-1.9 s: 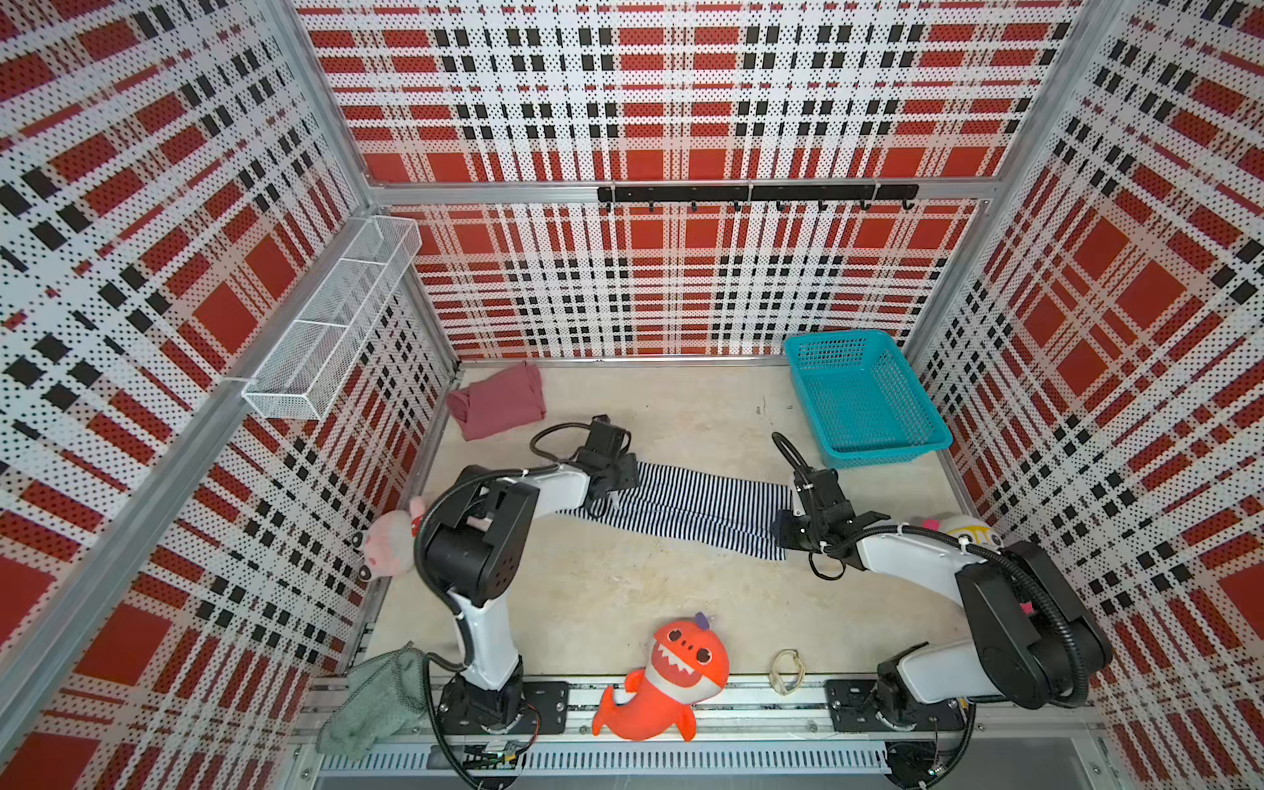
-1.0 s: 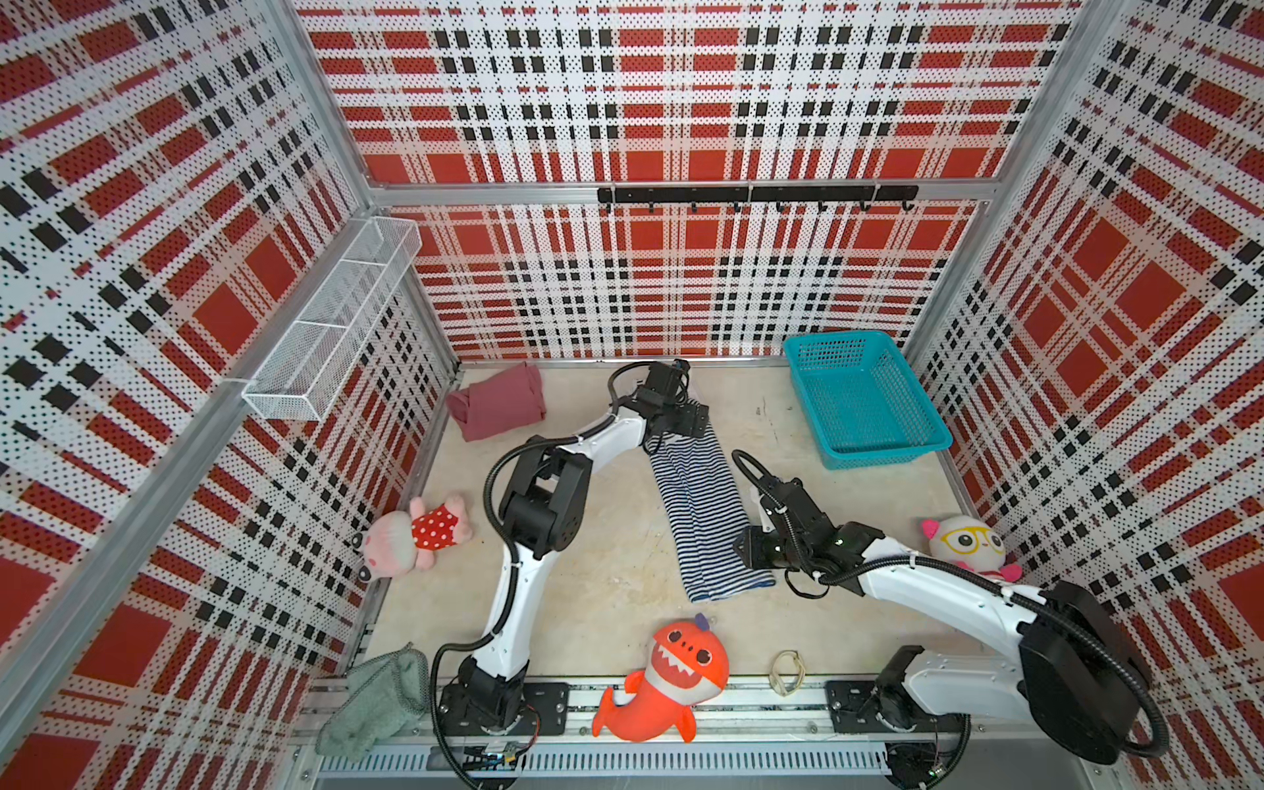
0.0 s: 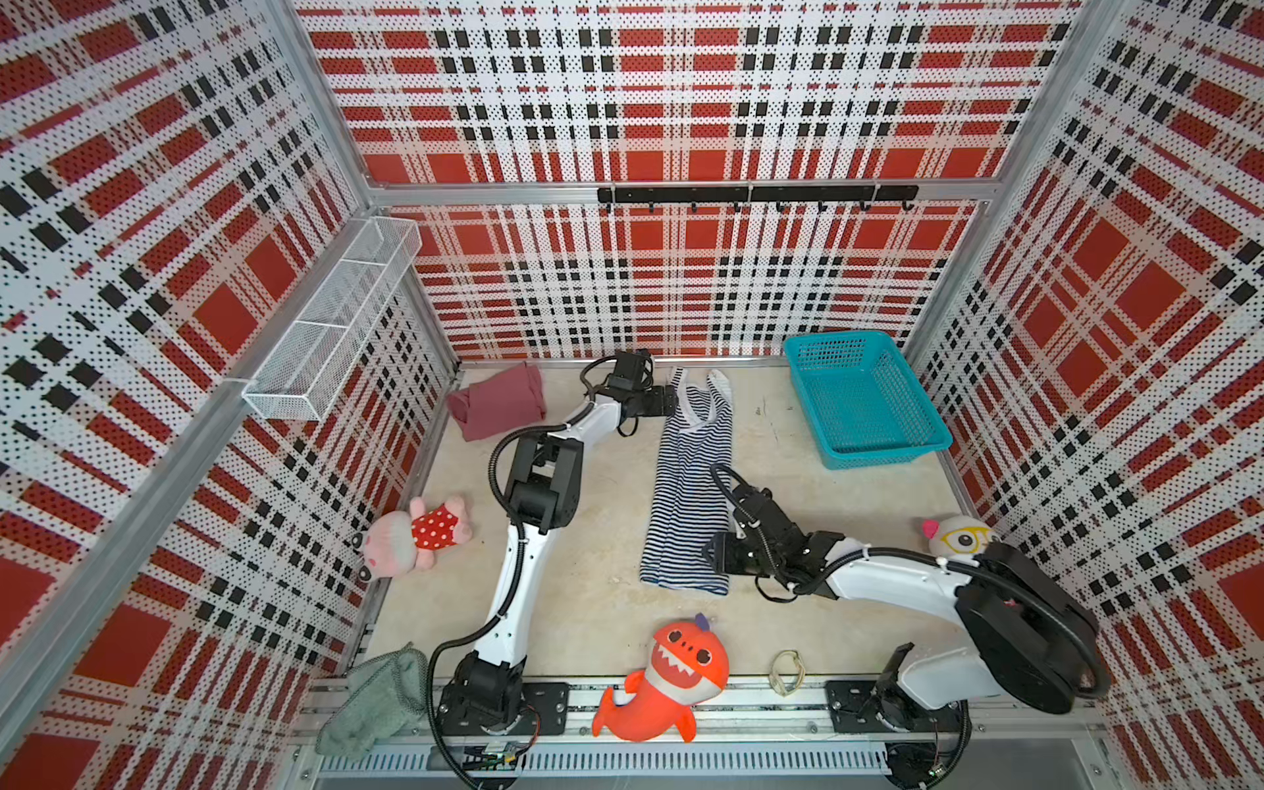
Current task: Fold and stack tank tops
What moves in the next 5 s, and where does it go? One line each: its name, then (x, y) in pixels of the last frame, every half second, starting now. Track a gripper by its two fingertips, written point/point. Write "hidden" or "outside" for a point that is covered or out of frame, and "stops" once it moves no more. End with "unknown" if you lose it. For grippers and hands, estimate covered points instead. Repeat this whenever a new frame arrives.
striped tank top: (689, 492) (689, 492) (689, 492) (689, 492) (689, 493) (690, 495) (691, 474) (690, 462) (689, 451) (689, 460) (688, 474)
left gripper: (675, 395)/(675, 407) (644, 446)/(640, 466) (648, 541)/(646, 557) (649, 564)/(645, 578) (646, 578)/(644, 586) (649, 580)/(647, 587) (655, 525)/(653, 532) (660, 472)/(660, 480) (665, 442)/(665, 450) (666, 464)/(666, 473) (667, 498)/(667, 508)
right gripper: (717, 549)/(717, 561) (727, 577)/(731, 592) (719, 575)/(721, 591) (717, 576)/(719, 588) (723, 579)/(724, 587) (738, 571)/(738, 579) (732, 515)/(732, 523) (724, 470)/(724, 478) (721, 442)/(721, 450) (721, 464)/(722, 473) (722, 499)/(723, 510)

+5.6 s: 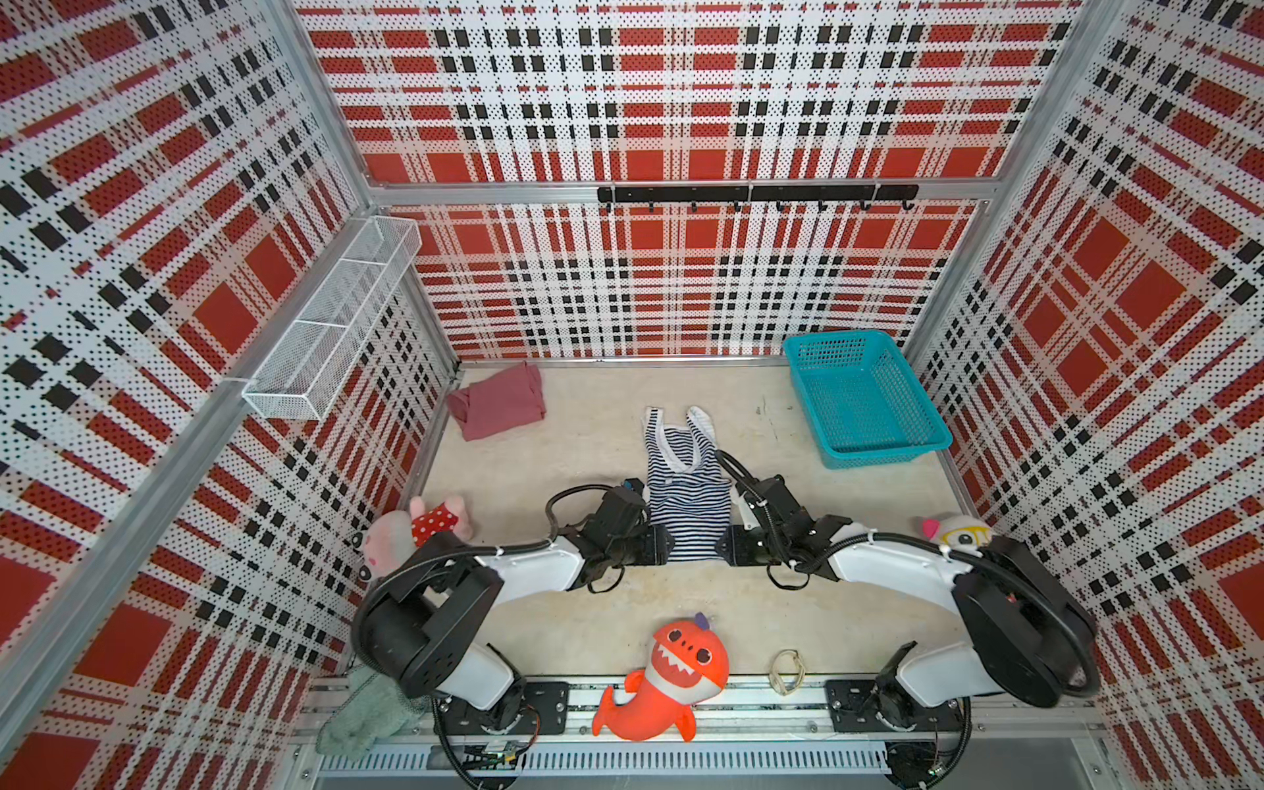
left gripper: (668, 539)/(668, 551) (665, 519)/(665, 530) (661, 500)/(661, 508) (658, 484)/(658, 492) (655, 474)/(655, 482) (651, 466)/(651, 476) (650, 453)/(649, 468) (649, 475)/(645, 494) (648, 524)/(641, 543) (648, 533)/(640, 551) (646, 541)/(642, 549)
right gripper: (723, 541)/(725, 553) (722, 520)/(724, 530) (721, 499)/(723, 507) (721, 481)/(723, 489) (721, 469)/(723, 477) (716, 466)/(718, 476) (721, 460)/(727, 474) (724, 479)/(729, 497) (718, 521)/(721, 539) (707, 533)/(711, 547) (713, 541)/(715, 549)

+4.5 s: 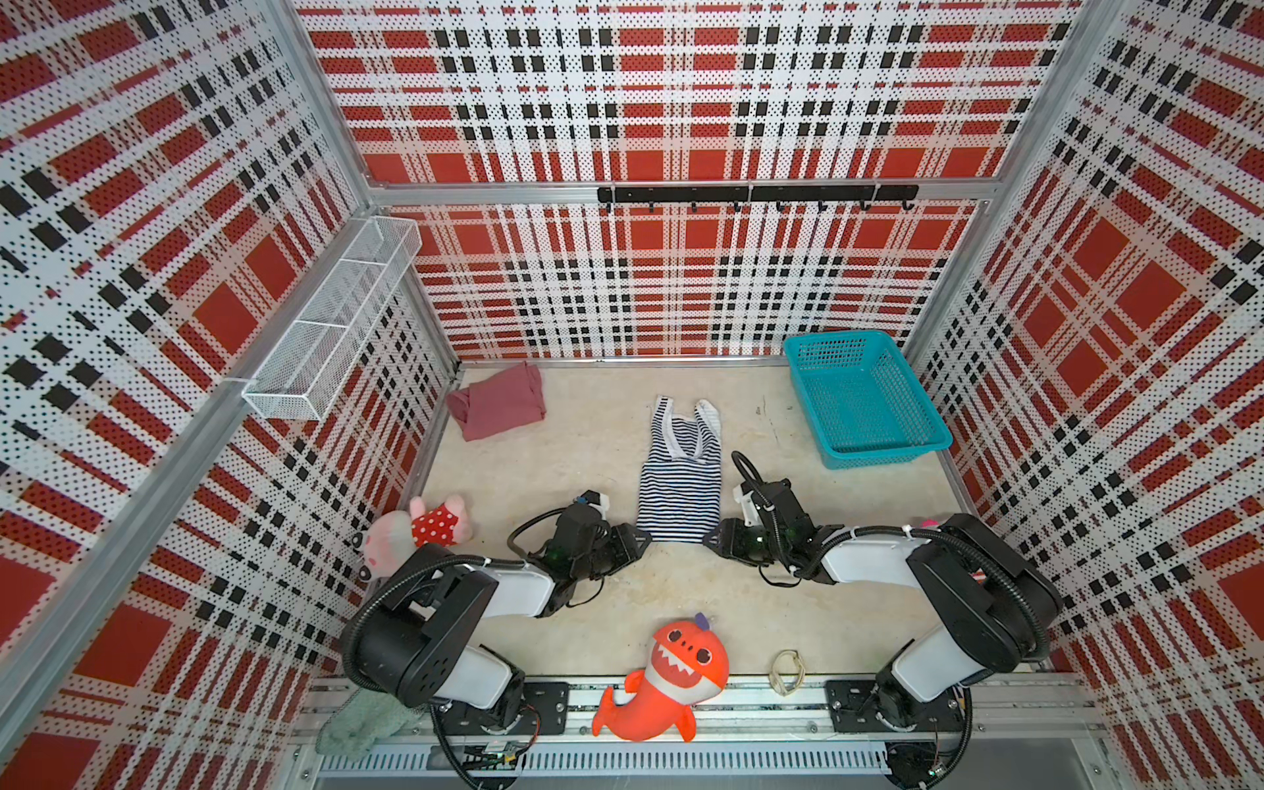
striped tank top: (679, 480) (679, 482) (693, 500) (699, 482) (699, 473) (700, 465) (703, 458) (690, 489) (677, 519) (671, 510) (662, 504)
left gripper: (648, 533)/(640, 551) (646, 541)/(642, 549) (654, 559)/(650, 567) (660, 502)/(658, 512) (666, 462)/(666, 472) (677, 436)/(677, 444) (683, 433)/(681, 441) (672, 472)/(670, 481) (662, 512)/(660, 521) (642, 494)/(644, 504) (630, 482)/(632, 492)
right gripper: (707, 533)/(711, 547) (713, 541)/(715, 549) (723, 563)/(725, 571) (727, 521)/(729, 531) (736, 484)/(736, 493) (741, 457)/(741, 465) (740, 454)/(740, 462) (727, 499)/(730, 508) (715, 545)/(719, 555) (711, 496)/(713, 504) (703, 476)/(705, 484)

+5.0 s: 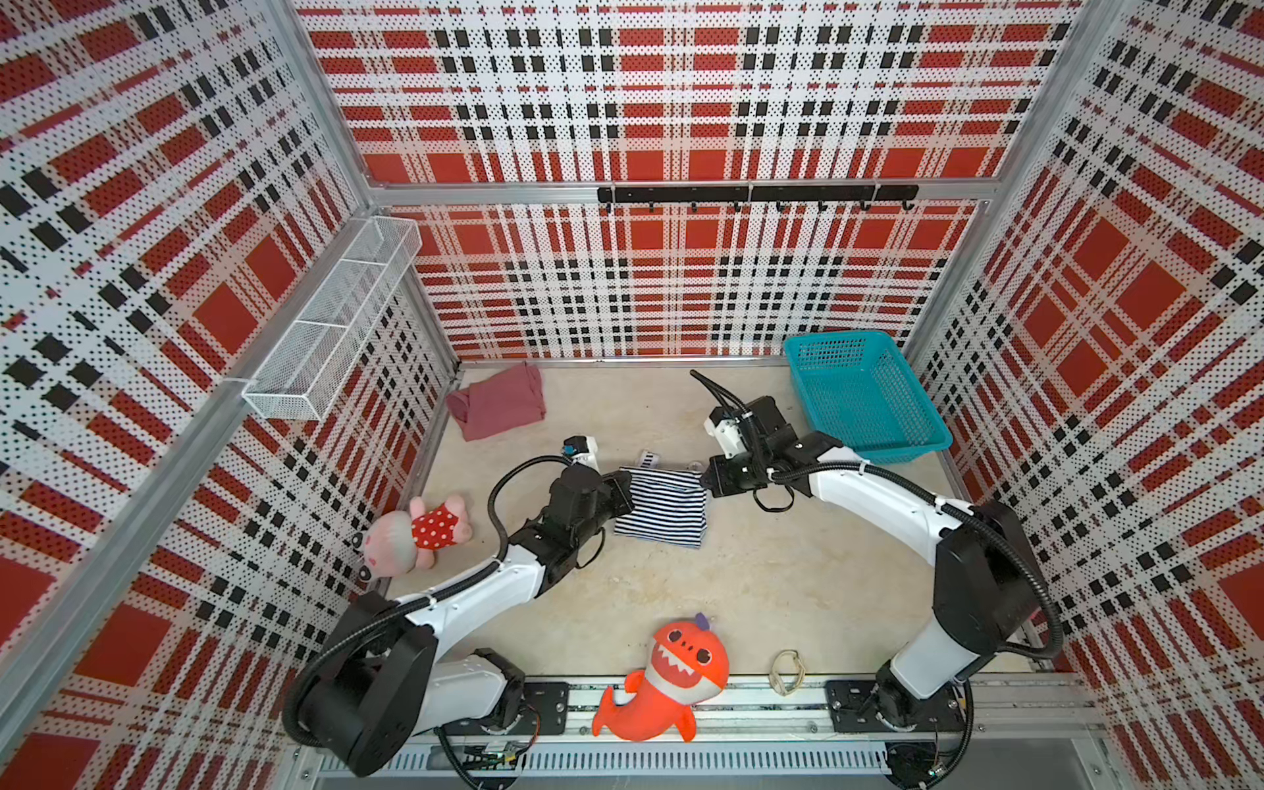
striped tank top: (662, 504) (664, 496) (665, 494) (668, 496) (668, 498) (670, 498) (678, 499) (681, 500) (681, 500) (682, 500) (673, 475)
left gripper: (630, 482)/(632, 492) (636, 464)/(638, 474) (637, 488)/(641, 499) (634, 502)/(638, 512) (640, 478)/(648, 496) (638, 494)/(646, 506) (639, 470)/(639, 491) (646, 474)/(644, 497) (660, 487)/(657, 507) (667, 495)/(663, 510) (654, 469)/(653, 477)
right gripper: (703, 476)/(705, 484) (703, 464)/(705, 472) (690, 491)/(694, 500) (703, 521)/(705, 529) (707, 480)/(713, 496) (697, 515)/(701, 525) (717, 487)/(727, 503) (724, 481)/(731, 497) (711, 486)/(717, 502) (701, 490)/(709, 506) (705, 479)/(714, 495)

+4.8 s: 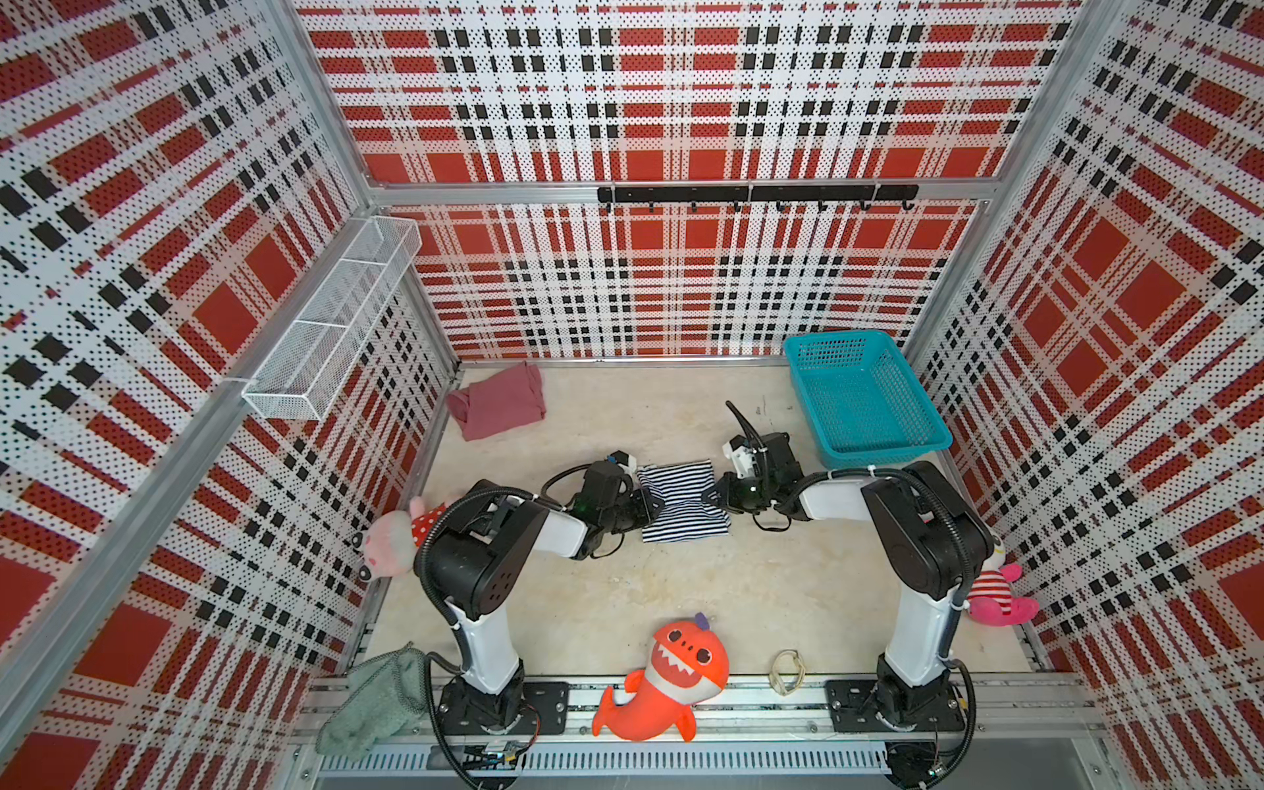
striped tank top: (683, 502) (659, 436) (602, 398) (574, 385) (553, 381) (515, 377) (508, 385) (504, 391) stops
left gripper: (662, 500)/(660, 508) (643, 424)/(643, 432) (590, 380)/(590, 388) (564, 364)/(564, 372) (546, 359)/(546, 367) (508, 355)/(508, 363) (498, 364)/(498, 373) (498, 354)/(499, 364) (508, 359)/(509, 376) (515, 395)/(529, 411) (491, 447)/(544, 442)
right gripper: (703, 490)/(711, 506) (708, 462)/(719, 479) (722, 483)/(737, 500) (729, 499)/(746, 516) (729, 502)/(747, 519) (729, 502)/(747, 520) (732, 504)/(748, 522) (735, 505)/(751, 523) (740, 505)/(756, 523) (759, 501)/(787, 516) (802, 493)/(860, 496)

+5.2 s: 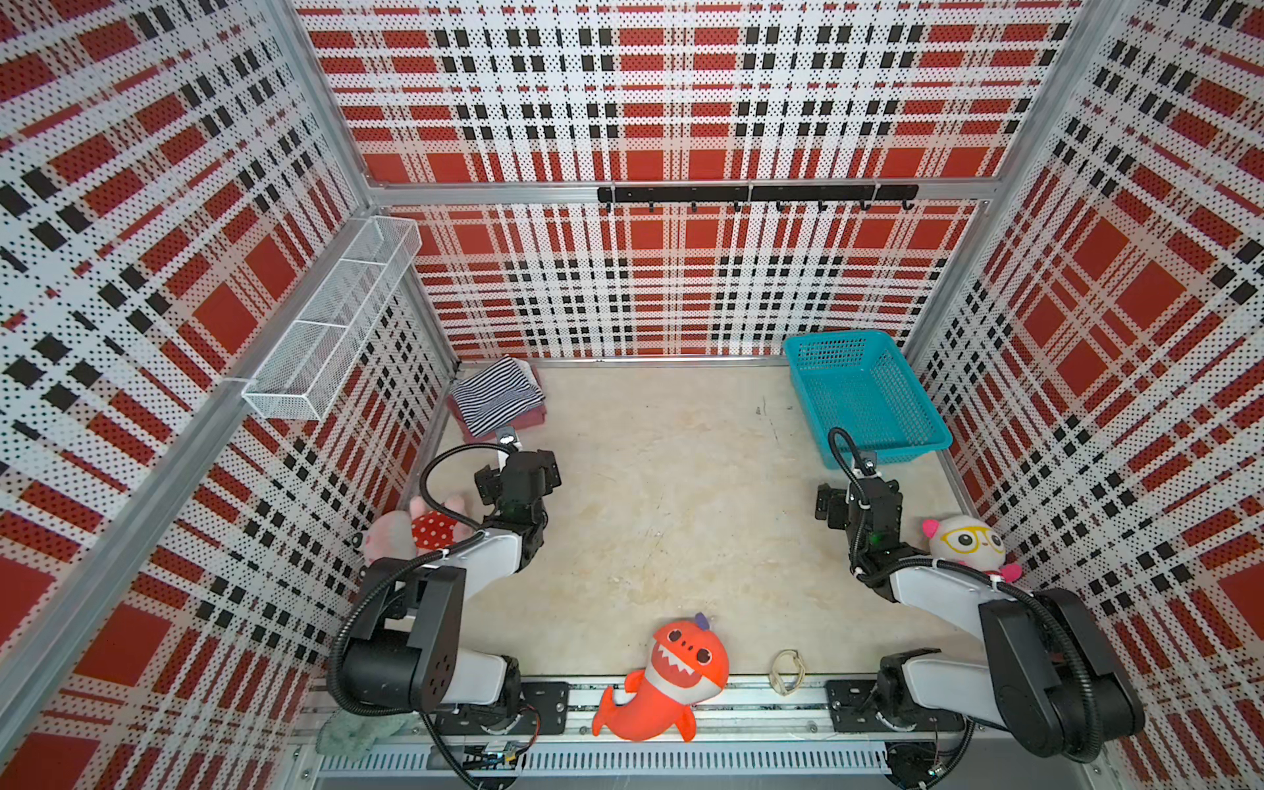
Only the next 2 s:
left gripper: (480, 472)/(551, 456) (450, 470)/(510, 444) (464, 486)/(523, 458) stops
right gripper: (822, 490)/(895, 486) (843, 470)/(910, 486) (841, 462)/(910, 480) stops

